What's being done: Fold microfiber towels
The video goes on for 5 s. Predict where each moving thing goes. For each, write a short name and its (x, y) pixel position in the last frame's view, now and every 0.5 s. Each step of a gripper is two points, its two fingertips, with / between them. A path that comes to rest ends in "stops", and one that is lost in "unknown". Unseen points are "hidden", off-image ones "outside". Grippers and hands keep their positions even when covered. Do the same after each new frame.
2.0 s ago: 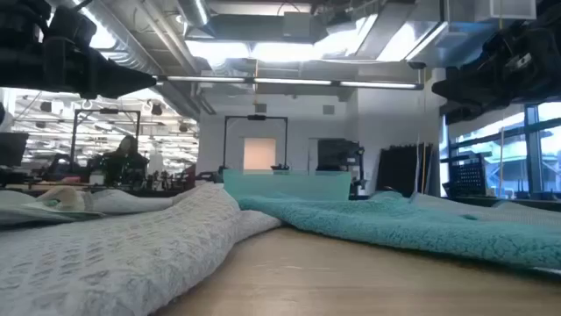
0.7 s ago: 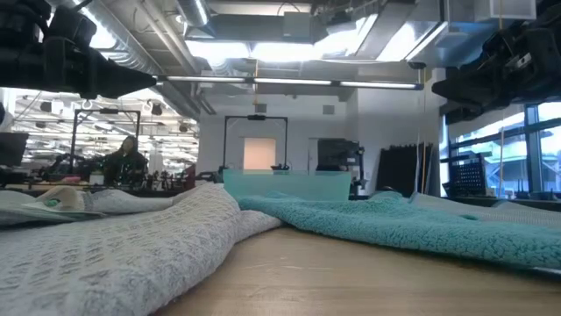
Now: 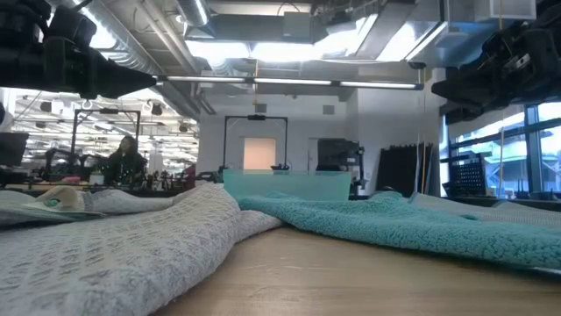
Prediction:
robot's left gripper: (157, 82)/(153, 79) (157, 82)/(153, 79) (157, 82)/(153, 79) (158, 77)/(154, 74) outside outside outside (247, 83)/(253, 68) (200, 149)/(208, 140) (259, 130)/(254, 120) (254, 178)/(248, 177)
robot's right gripper: (432, 88)/(431, 88) (432, 87)/(431, 88) (431, 53)/(431, 55) outside/(421, 1) outside outside outside (414, 63)/(415, 73) (427, 63)/(432, 86) (438, 61)/(442, 83) (463, 40)/(468, 66)

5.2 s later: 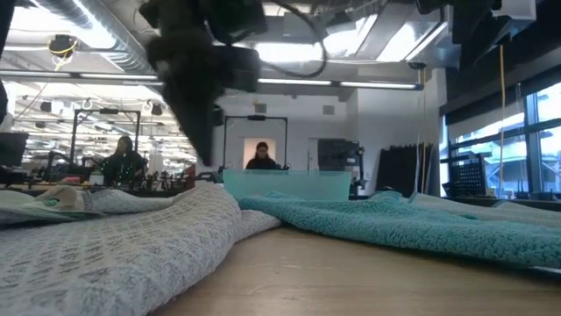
gray waffle-weave towel: (131, 239) (131, 239) (128, 239) (124, 239) (121, 239) (124, 200) (77, 173) (79, 184) stops
fluffy teal towel: (399, 225) (399, 225) (397, 225) (396, 225) (394, 225) (383, 225) (379, 224) (379, 224) (379, 224) (364, 223) (349, 222)
green towel with paper tag: (37, 209) (37, 209) (35, 208) (33, 208) (32, 207) (17, 195) (22, 221) stops
robot's left gripper: (203, 164)/(200, 157) (158, 219)/(149, 219) (207, 144)/(190, 145) (227, 189)/(205, 192) (159, 197)/(147, 198) (90, 122)/(90, 122) (102, 100)/(101, 100) (113, 97)/(111, 100) (253, 70)/(249, 65) (248, 181)/(235, 174) (228, 229)/(217, 231)
robot's right gripper: (456, 44)/(463, 68) (436, 53)/(443, 71) (439, 52)/(444, 71) (438, 49)/(445, 69) (430, 63)/(437, 79) (430, 87)/(436, 100) (420, 86)/(427, 99) (427, 83)/(436, 100) (430, 68)/(442, 90) (438, 64)/(452, 86) (436, 65)/(450, 87)

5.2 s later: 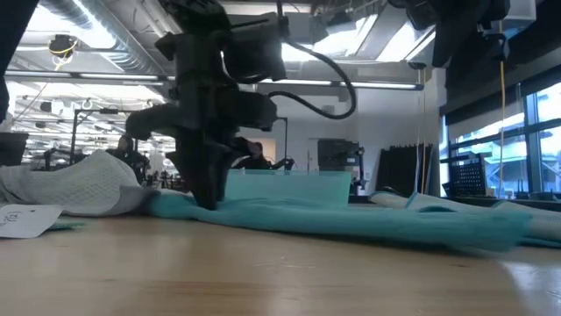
fluffy teal towel: (344, 221) (271, 203) (198, 184) (139, 171) (133, 178) stops
light blue towel with teal trim: (478, 219) (478, 219) (478, 219) (478, 219) (478, 219) (478, 219) (478, 219) (478, 219) (478, 219) (478, 219) (460, 216)
robot's left gripper: (203, 223)/(202, 223) (150, 118)/(150, 118) (91, 106)/(91, 106) (196, 53)/(195, 47) outside (413, 37)/(414, 23) (446, 141)/(460, 138) (415, 201)/(420, 211) (415, 223)/(422, 242) (406, 225)/(410, 234) (327, 188)/(327, 188)
robot's right gripper: (437, 67)/(448, 87) (423, 73)/(434, 89) (419, 76)/(430, 91) (395, 27)/(394, 59) (426, 45)/(431, 83) outside outside outside outside outside outside

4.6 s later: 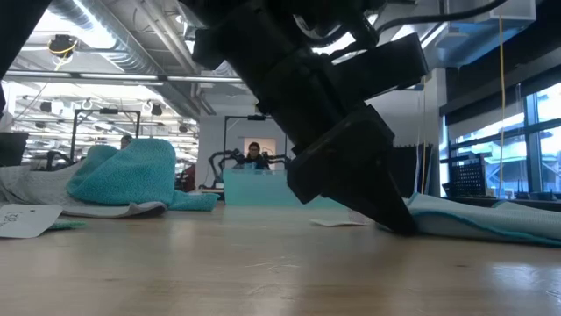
light blue towel with teal trim: (478, 219) (456, 215) (416, 233) (375, 243) (371, 244) stops
robot's left gripper: (405, 229)/(407, 233) (306, 169)/(306, 169) (210, 149)/(210, 149) (116, 204)/(109, 206) (176, 105)/(174, 103) (222, 84)/(223, 80) (229, 32)/(230, 27) (223, 27)/(224, 23) stops
robot's right gripper: outside outside outside (552, 72)/(544, 97) (437, 114)/(452, 133) (378, 156)/(407, 166) (381, 177)/(403, 185) (380, 206)/(405, 210) (379, 207)/(398, 209) (383, 207)/(392, 208) (377, 207)/(395, 209)

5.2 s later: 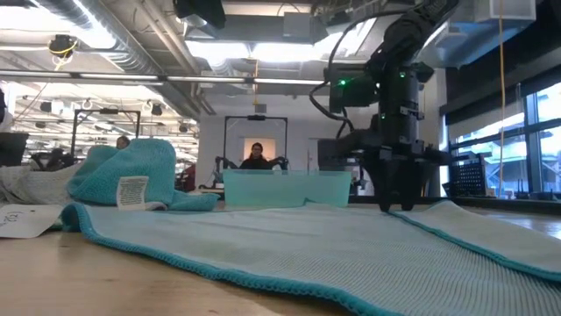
light blue towel with teal trim: (368, 244) (368, 244) (376, 244) (381, 244) (383, 243) (386, 243) (386, 245) (386, 247) (386, 247) (396, 247) (412, 248)
robot's left gripper: (223, 27)/(224, 22) (222, 28)/(223, 23) (222, 28)/(223, 23) (222, 28)/(223, 23) (222, 28)/(223, 24) (225, 28)/(226, 23) (216, 9)/(218, 2) outside outside stops
robot's right gripper: (383, 212)/(403, 214) (381, 207)/(391, 208) (405, 188)/(406, 188) (417, 186)/(421, 186) (436, 177)/(436, 177) (520, 138)/(520, 139) outside (556, 120)/(553, 124) (558, 187)/(556, 188) outside outside

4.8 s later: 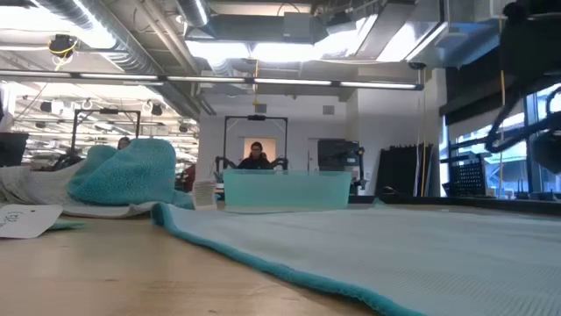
light blue towel with teal trim: (412, 248) (412, 248) (412, 248) (410, 248) (383, 241) (365, 234) (359, 231) stops
robot's left gripper: outside outside (281, 94)/(279, 90) (226, 179)/(222, 176) (213, 157)/(208, 153) (230, 59)/(229, 53) (228, 36)/(226, 30) (170, 58)/(158, 47) (201, 38)/(195, 23) (147, 2)/outside (151, 5)/outside
robot's right gripper: outside outside outside outside (470, 229)/(471, 229) (421, 208)/(422, 208) (382, 108)/(382, 109) outside/(555, 48) outside outside outside

